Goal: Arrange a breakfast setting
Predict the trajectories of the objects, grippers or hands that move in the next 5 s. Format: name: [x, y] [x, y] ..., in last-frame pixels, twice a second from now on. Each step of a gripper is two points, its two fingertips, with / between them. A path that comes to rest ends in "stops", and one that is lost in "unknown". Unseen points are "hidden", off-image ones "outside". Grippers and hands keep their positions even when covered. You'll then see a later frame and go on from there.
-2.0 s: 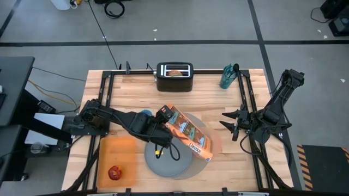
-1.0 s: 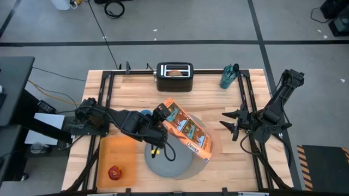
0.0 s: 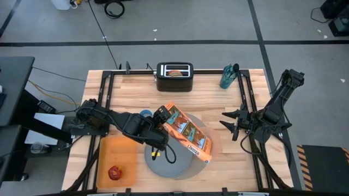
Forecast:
robot's left gripper: [164, 115]/[158, 121] [165, 114]/[159, 119] [165, 113]/[159, 119] [165, 112]/[159, 117] [165, 115]/[159, 120] [164, 116]/[159, 121] [164, 116]/[159, 121] [164, 118]/[158, 123] [163, 113]/[158, 119] [161, 115]/[157, 122] [160, 121]/[156, 128]
robot's right gripper: [220, 121]/[222, 114] [220, 121]/[222, 114] [217, 131]/[218, 123] [214, 127]/[217, 120] [213, 127]/[215, 120] [213, 126]/[215, 120] [213, 125]/[215, 119] [212, 125]/[214, 118] [216, 132]/[216, 123] [216, 140]/[218, 131] [215, 143]/[217, 133]

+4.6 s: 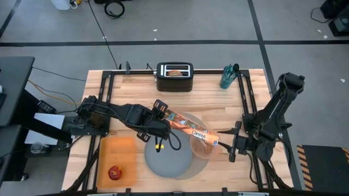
orange Cheerios cereal pouch: [190, 128] [191, 133] [191, 129] [190, 131] [190, 131] [187, 131] [189, 124] [188, 119] stops
translucent pink bowl: [206, 143] [206, 143] [206, 143] [206, 143] [205, 141] [204, 132] [209, 127] stops
robot's left gripper: [161, 115]/[157, 122] [159, 122]/[156, 130] [158, 121]/[155, 129] [157, 124]/[155, 132] [156, 124]/[153, 132] [154, 125]/[151, 132] [156, 117]/[153, 125] stops
robot's right gripper: [215, 141]/[217, 132] [218, 146]/[219, 136] [224, 141]/[226, 132] [213, 140]/[215, 130] [214, 143]/[217, 131] [208, 140]/[211, 128] [210, 137]/[214, 125] [214, 134]/[217, 122] stops

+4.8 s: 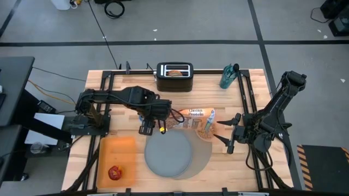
robot's right gripper: [214, 134]/[217, 122] [214, 135]/[217, 122] [214, 135]/[216, 123] [214, 135]/[216, 123] [213, 133]/[217, 121] [212, 130]/[216, 119] [209, 128]/[214, 115] [206, 128]/[209, 115] [206, 123]/[206, 120] stops

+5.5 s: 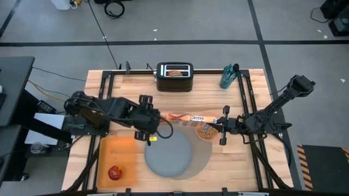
orange Cheerios cereal pouch: [187, 120] [187, 120] [189, 118] [194, 118] [197, 118] stops
robot's left gripper: [153, 112]/[152, 122] [152, 113]/[149, 121] [157, 108]/[154, 117] [164, 106]/[162, 115] [168, 107]/[165, 115] stops
robot's right gripper: [206, 123]/[206, 122] [206, 123]/[206, 122] [207, 123]/[207, 122] [209, 124]/[210, 123] [212, 125]/[212, 125] [211, 128]/[212, 127] [213, 124]/[213, 124] [212, 125]/[212, 125] [209, 127]/[210, 127] [209, 127]/[210, 125] [210, 126]/[211, 121]

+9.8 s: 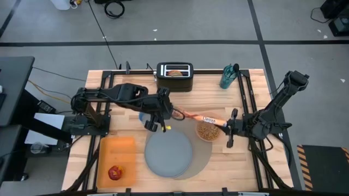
robot's left gripper: [169, 109]/[167, 116] [170, 109]/[167, 116] [170, 110]/[167, 117] [170, 110]/[167, 117] [170, 109]/[167, 116] [170, 107]/[167, 114] [171, 104]/[168, 112] [174, 98]/[171, 107] [179, 101]/[176, 109] stops

